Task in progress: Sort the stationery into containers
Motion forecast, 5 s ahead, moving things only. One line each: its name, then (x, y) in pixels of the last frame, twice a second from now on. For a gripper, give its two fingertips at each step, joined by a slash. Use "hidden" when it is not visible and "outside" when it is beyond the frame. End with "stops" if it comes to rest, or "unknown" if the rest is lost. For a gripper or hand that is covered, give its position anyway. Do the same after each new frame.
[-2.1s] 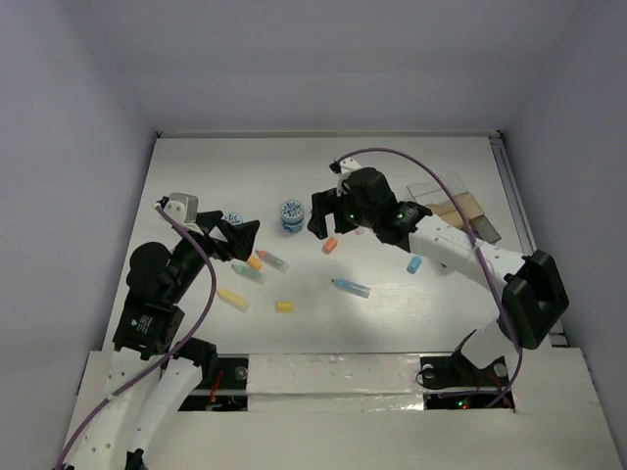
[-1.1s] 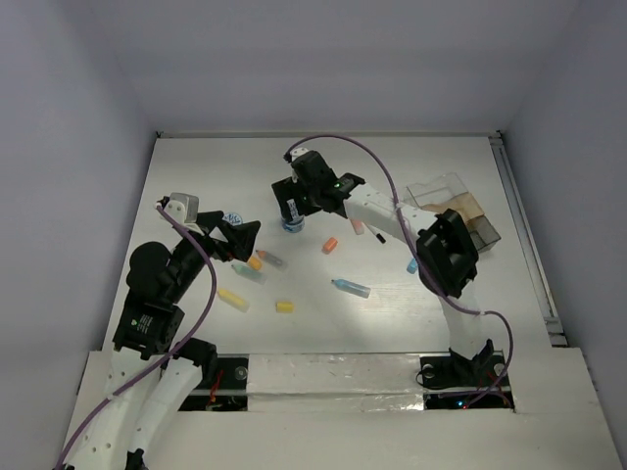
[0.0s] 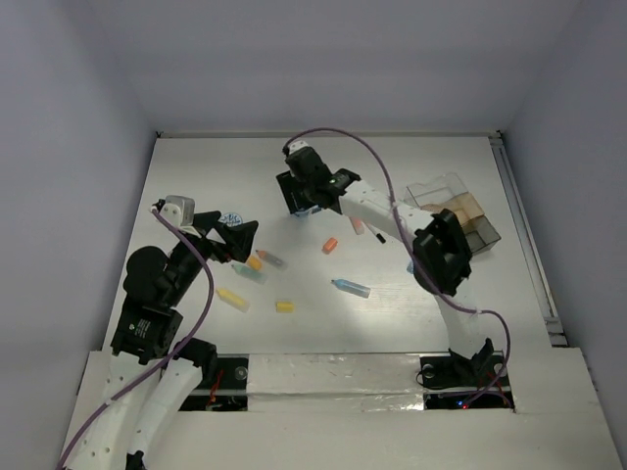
blue jar with patterned lid: (305, 202) hidden (455, 178) (450, 179) (447, 184) (446, 189) stops
blue jar with patterned lid: (233, 228) (233, 228) (233, 228) (233, 228) (233, 228) (233, 228) (233, 228) (233, 228) (233, 228) (247, 220) (316, 179)
robot's left gripper: (221, 211)/(257, 220) (228, 213)/(263, 226) (232, 214)/(266, 228) (232, 214)/(266, 228) (232, 214)/(266, 228) (232, 214)/(266, 228) (209, 212)/(246, 216) (155, 228)/(189, 205) (150, 233)/(182, 207) (154, 230)/(187, 206) (192, 217)/(229, 210)
robot's right gripper: (293, 201)/(313, 192) (433, 154)/(458, 158) (448, 171)/(470, 176) (443, 173)/(464, 178) (440, 177)/(461, 182) (436, 162)/(465, 169) (302, 189)/(327, 176) (230, 237)/(250, 216) (225, 238)/(245, 218) (225, 231)/(240, 217) (288, 187)/(308, 178)

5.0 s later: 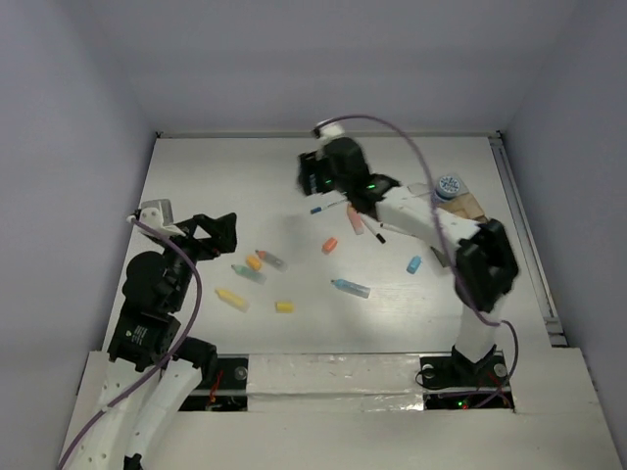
blue jar with patterned lid: (316, 179) (429, 170) (428, 179) (426, 187) (425, 193) (423, 197) hidden hidden (423, 197) stops
robot's left gripper: (198, 217)/(235, 213) (239, 215)/(271, 231) (243, 216)/(274, 233) (244, 216)/(275, 233) (244, 215)/(275, 233) (244, 215)/(275, 233) (229, 210)/(263, 220) (226, 210)/(261, 218) (230, 212)/(264, 222) stops
robot's right gripper: (302, 177)/(323, 170) (420, 162)/(444, 166) (424, 180)/(446, 183) (420, 181)/(442, 185) (418, 184)/(441, 188) (407, 167)/(436, 172) (355, 185)/(376, 181) (323, 202)/(345, 201) (320, 204)/(342, 207) (314, 198)/(331, 198) (316, 201)/(322, 199)

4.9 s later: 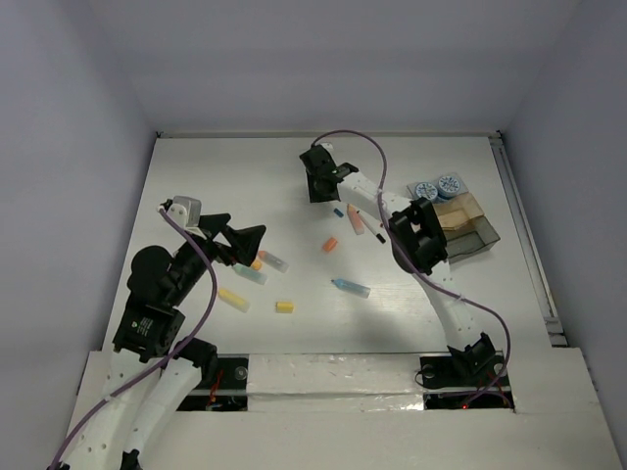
white marker with blue cap: (327, 202) (322, 204) (356, 196) (439, 197) (444, 203) (449, 208) (451, 216) (451, 222) stops
robot's right gripper: (316, 200)/(326, 198) (317, 200)/(319, 200) (329, 158)/(331, 158) (450, 192)/(452, 194) (467, 193)/(468, 195) (464, 201)/(464, 202) (457, 197)/(463, 206) (392, 167)/(400, 169) (374, 204)/(380, 202) (365, 223)/(372, 220) (367, 230)/(373, 227)

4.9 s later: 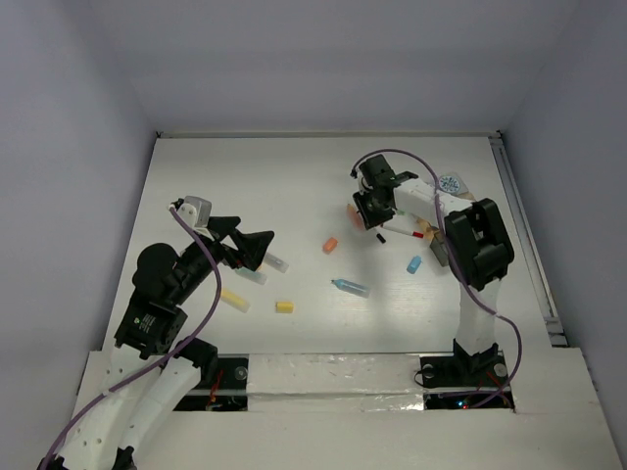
white marker with black cap: (371, 227) (369, 226) (378, 193) (437, 201) (456, 204) (452, 210) (449, 218) stops
robot's right gripper: (366, 228)/(373, 225) (369, 227)/(370, 226) (379, 191)/(381, 191) (450, 194)/(451, 195) (462, 198)/(463, 200) (455, 206)/(457, 207) (447, 198)/(455, 204) (385, 209)/(394, 207) (387, 228)/(400, 224) (387, 228)/(401, 223) (388, 232)/(390, 231)

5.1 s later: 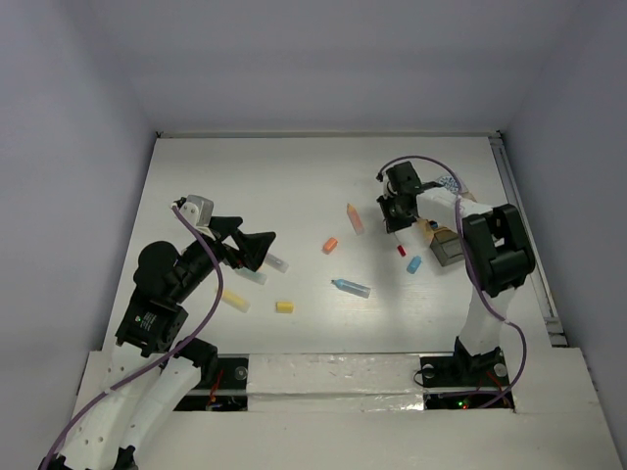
white marker with red cap: (395, 237) (389, 238) (440, 194) (458, 204) (455, 205) (447, 217) stops
blue highlighter: (352, 288) (352, 288) (352, 288) (352, 288) (352, 288) (352, 288) (352, 288) (352, 288) (351, 286) (347, 276) (314, 243)
robot's left gripper: (243, 217)/(275, 231) (242, 217)/(274, 231) (242, 217)/(274, 231) (242, 217)/(274, 231) (242, 217)/(274, 231) (242, 217)/(274, 231) (236, 215)/(269, 226) (233, 213)/(267, 220) (234, 213)/(267, 221) (257, 221)/(283, 232) (287, 238)/(295, 241)
robot's right gripper: (386, 232)/(389, 231) (384, 231)/(384, 231) (443, 182)/(443, 182) (470, 193)/(470, 193) (465, 195)/(466, 197) (453, 197)/(464, 208) (359, 225)/(380, 220) (339, 290)/(362, 273) (344, 286)/(350, 280) (341, 272)/(346, 268) (306, 221)/(313, 219)

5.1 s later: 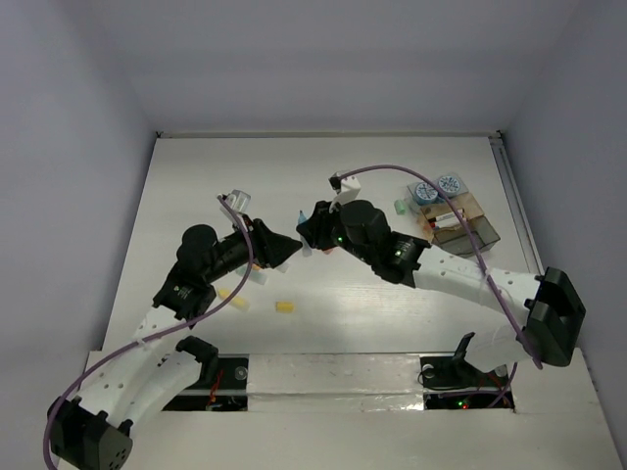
blue highlighter: (305, 234) (298, 231) (294, 228) (287, 216) (279, 210) (272, 216) (269, 214) (267, 211) stops
robot's left gripper: (292, 238)/(300, 241) (298, 239)/(305, 241) (300, 240)/(303, 241) (294, 230)/(297, 231) (281, 225)/(285, 227) (275, 230)/(279, 232) (275, 229)/(279, 231) (270, 225)/(274, 226) (267, 223)/(271, 224) stops
robot's right gripper: (299, 225)/(305, 223) (292, 219)/(298, 218) (290, 220)/(296, 219) (321, 227)/(343, 221) (399, 262)/(426, 271) (406, 269)/(426, 277) (395, 261)/(402, 263) (344, 282)/(350, 279) (327, 286)/(348, 273) (315, 305)/(337, 295) (322, 295)/(347, 288)

